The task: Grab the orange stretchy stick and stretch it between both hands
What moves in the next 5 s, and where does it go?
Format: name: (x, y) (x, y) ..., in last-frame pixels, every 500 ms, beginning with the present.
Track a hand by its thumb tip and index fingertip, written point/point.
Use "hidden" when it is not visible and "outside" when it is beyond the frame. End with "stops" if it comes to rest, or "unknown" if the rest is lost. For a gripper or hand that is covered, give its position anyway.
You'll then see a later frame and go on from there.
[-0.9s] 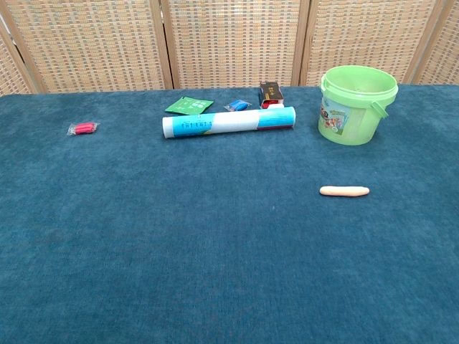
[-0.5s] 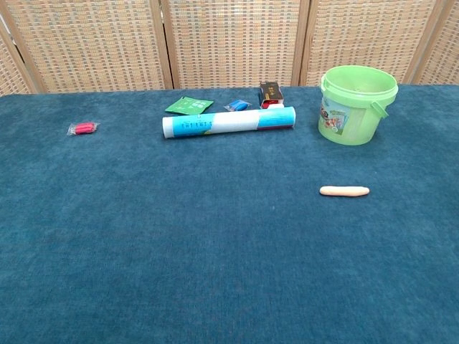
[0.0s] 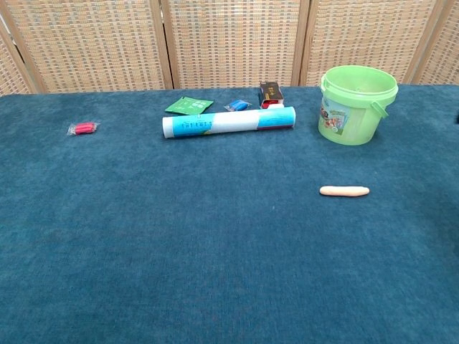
orange stretchy stick: (344, 191) (344, 191) (344, 191) (345, 191) (347, 190) (349, 188) (304, 161) (236, 139) (177, 142) (177, 144) (181, 145)
left robot hand: outside outside outside outside outside outside outside outside (76, 133)/(106, 83) (138, 151)/(161, 116) (166, 153)/(179, 132)
right robot hand: outside (375, 183)/(361, 159) (360, 195)/(350, 178) (356, 196)/(348, 184) (357, 197)/(349, 186) (358, 193)/(352, 183) (313, 166)/(308, 157) (246, 145)/(242, 136) (190, 150)/(189, 142) (191, 152)/(190, 143) (194, 152)/(193, 143)

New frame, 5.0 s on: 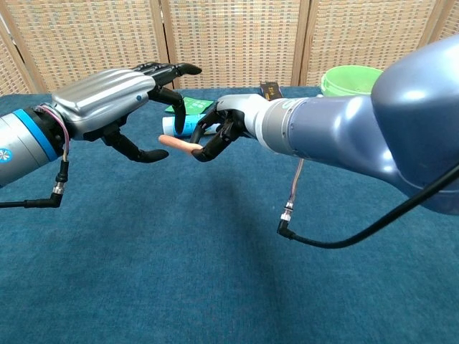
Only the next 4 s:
orange stretchy stick: (181, 145) (184, 145) (188, 146) (191, 145) (194, 143) (196, 136) (193, 124) (99, 95) (29, 76)
left robot hand: (166, 153)/(179, 132) (176, 152)/(186, 137) (181, 152)/(187, 139) (185, 150)/(188, 139) (187, 147)/(189, 138) (180, 137)/(182, 130) (154, 118)/(156, 110) (75, 78)/(76, 70) (20, 51)/(21, 43)
right robot hand: (194, 152)/(193, 143) (196, 151)/(196, 143) (201, 151)/(199, 143) (205, 150)/(203, 143) (208, 150)/(208, 142) (220, 145)/(218, 138) (241, 140)/(239, 133) (277, 136)/(275, 129) (301, 133)/(299, 127)

